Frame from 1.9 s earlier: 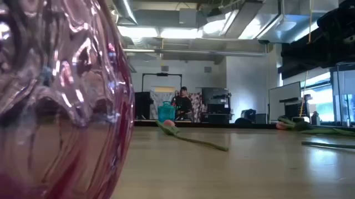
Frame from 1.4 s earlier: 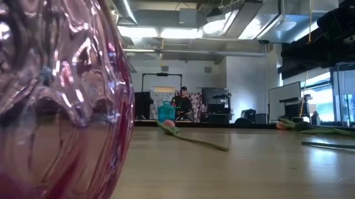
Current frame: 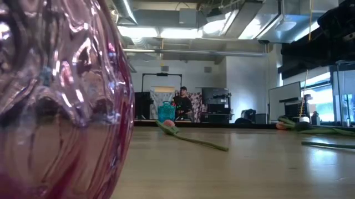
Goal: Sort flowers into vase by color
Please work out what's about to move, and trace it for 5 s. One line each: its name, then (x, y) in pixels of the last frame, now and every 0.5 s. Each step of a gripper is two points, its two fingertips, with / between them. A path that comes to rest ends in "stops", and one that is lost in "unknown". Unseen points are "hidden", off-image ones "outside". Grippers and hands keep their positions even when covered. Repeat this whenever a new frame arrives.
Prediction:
pink tulip with green stem: (186, 136) (186, 136) (186, 136) (186, 136) (186, 136) (186, 136) (186, 136) (188, 136) (210, 133) (175, 77) hidden
robot's right gripper: (282, 52)/(282, 52) (283, 31)/(283, 31) (274, 58)/(272, 63) (263, 61)/(261, 72) (204, 61)/(210, 69) (173, 77)/(183, 81) (164, 113)/(175, 114) (158, 124)/(170, 125) (164, 128)/(166, 128) (129, 33)/(129, 33) outside

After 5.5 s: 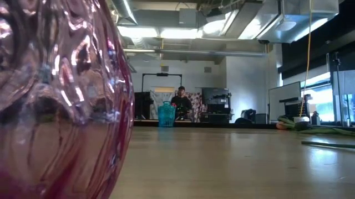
pink tulip with green stem: hidden hidden hidden hidden hidden (59, 98) (55, 103) (51, 108) (49, 111) stops
robot's right gripper: outside outside outside outside outside outside outside outside (271, 86)/(279, 77) (284, 118)/(294, 111) (281, 120)/(287, 118)

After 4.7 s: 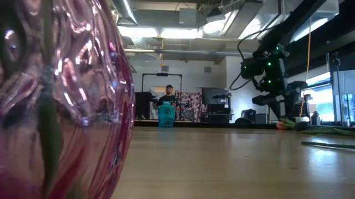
pink tulip with green stem: (308, 127) (308, 127) (308, 127) (309, 127) (309, 127) (294, 127) (261, 127) (228, 128) (215, 128) (216, 128) (210, 121)
dark tulip with green stem: (324, 130) (324, 130) (324, 130) (324, 130) (324, 130) (320, 130) (306, 130) (292, 130) stops
robot's right gripper: (279, 118)/(290, 114) (286, 126)/(289, 124) (274, 121)/(274, 121) (282, 122)/(290, 118) (289, 129)/(298, 125) (280, 128)/(281, 128) (233, 118)/(234, 118) (215, 107)/(217, 108) (217, 119)/(211, 116) (213, 133)/(208, 130) (210, 135)/(207, 132)

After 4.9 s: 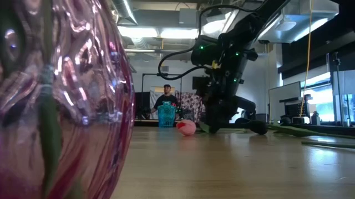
pink tulip with green stem: (215, 128) (190, 94) hidden hidden hidden hidden hidden hidden hidden (21, 102) (21, 102)
robot's right gripper: (211, 135)/(206, 132) (198, 122)/(198, 122) outside outside outside outside outside outside outside outside outside

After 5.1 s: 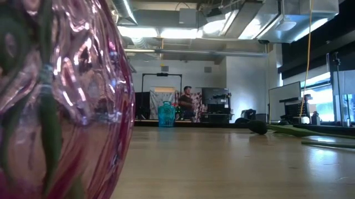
robot's left gripper: (88, 45)/(88, 44) (93, 61)/(93, 61) (88, 85)/(88, 85) (42, 97)/(49, 98) (24, 118)/(33, 122) (32, 128)/(39, 130) (46, 118)/(46, 118) (101, 29)/(101, 29) outside outside outside

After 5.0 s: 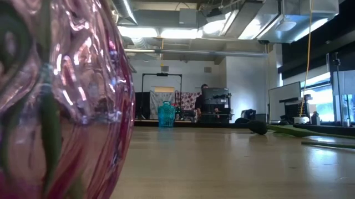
pink tulip with green stem: (21, 102) (21, 102) (22, 103) (29, 108) (32, 111) stops
robot's left gripper: outside outside outside outside outside outside outside outside outside (28, 23)/(18, 9) outside

